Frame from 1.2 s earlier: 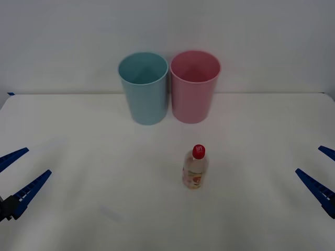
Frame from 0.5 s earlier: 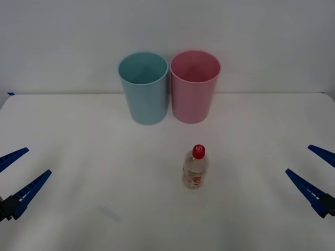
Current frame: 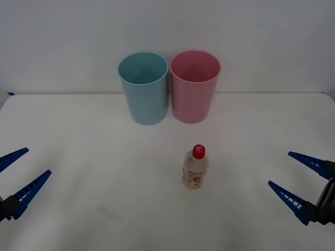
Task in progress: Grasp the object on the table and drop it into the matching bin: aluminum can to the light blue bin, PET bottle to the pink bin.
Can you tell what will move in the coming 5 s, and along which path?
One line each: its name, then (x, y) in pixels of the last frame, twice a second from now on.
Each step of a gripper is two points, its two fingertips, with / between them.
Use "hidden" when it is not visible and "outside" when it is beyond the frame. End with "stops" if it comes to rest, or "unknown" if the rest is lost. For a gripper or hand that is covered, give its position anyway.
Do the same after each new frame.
clear PET bottle with red cap: (195, 167) (195, 167) (195, 167) (195, 167) (195, 167) (195, 167) (195, 167) (196, 166) (199, 159) (206, 138) (212, 117)
robot's right gripper: (273, 182)/(291, 156) (255, 187)/(271, 159) (232, 189)/(247, 162) (217, 188)/(231, 161) (201, 185)/(217, 158) (189, 178)/(205, 152) (183, 178)/(200, 152) (184, 173)/(196, 156) (187, 166)/(191, 160) (190, 151)/(194, 145) (200, 127)/(204, 121)

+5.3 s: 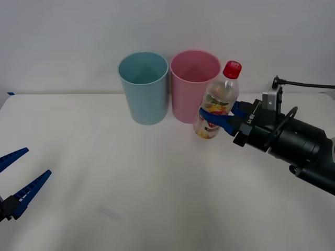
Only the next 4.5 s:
clear PET bottle with red cap: (217, 102) (221, 68) (210, 44) (200, 31) (200, 27) (198, 45) (196, 98) (194, 99) stops
robot's right gripper: (204, 106)/(209, 101) (207, 73)/(212, 68) (198, 45)/(203, 41) (189, 33)/(195, 30) (191, 31)/(197, 28) (186, 34)/(203, 25) (184, 43)/(208, 28) (199, 74)/(219, 54) (220, 121)/(235, 92) (243, 155)/(260, 123)

